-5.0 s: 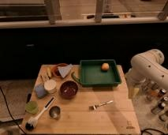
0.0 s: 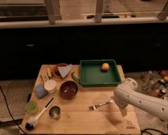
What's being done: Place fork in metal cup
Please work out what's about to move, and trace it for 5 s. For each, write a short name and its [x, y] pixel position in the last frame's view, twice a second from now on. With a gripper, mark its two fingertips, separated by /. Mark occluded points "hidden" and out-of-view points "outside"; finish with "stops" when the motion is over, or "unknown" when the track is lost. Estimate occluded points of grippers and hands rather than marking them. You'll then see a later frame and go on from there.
robot's right gripper: [124, 115]/[112, 99] [124, 115]/[112, 99] [124, 114]/[111, 99] [124, 114]/[111, 99] [124, 113]/[110, 99] [118, 114]/[105, 99] [111, 115]/[100, 100] [105, 115]/[95, 101] [101, 110]/[97, 105] [101, 107]/[100, 106] [101, 107]/[101, 106]

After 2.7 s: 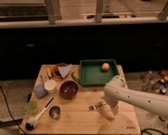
silver fork: [101, 105] [101, 105] [101, 105] [102, 105] [103, 105] [102, 104] [100, 103] [97, 101] [95, 100] [93, 99] [91, 98]
robot's right gripper: [115, 114]/[102, 99] [110, 115]/[98, 100] [103, 113]/[95, 103] [101, 108]/[99, 106] [101, 107]/[100, 106] [101, 107]/[101, 106] [102, 105]/[101, 104] [101, 102]/[100, 101] [99, 101]/[98, 100] [95, 99]/[94, 99] [90, 99]/[89, 98]

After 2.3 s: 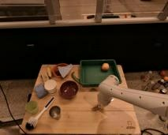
silver fork: [103, 105] [101, 103] [98, 102] [96, 101] [94, 99] [91, 98] [89, 97] [87, 96] [85, 94] [82, 93] [80, 92]
robot's right gripper: [101, 107]/[101, 106] [102, 107]/[101, 106] [102, 102]/[101, 101] [101, 101]/[100, 100] [96, 100]/[95, 99] [90, 99]/[89, 98] [89, 98]/[88, 97] [87, 96]/[86, 95] [85, 93]/[84, 92] [80, 93]/[79, 92] [75, 93]/[74, 93]

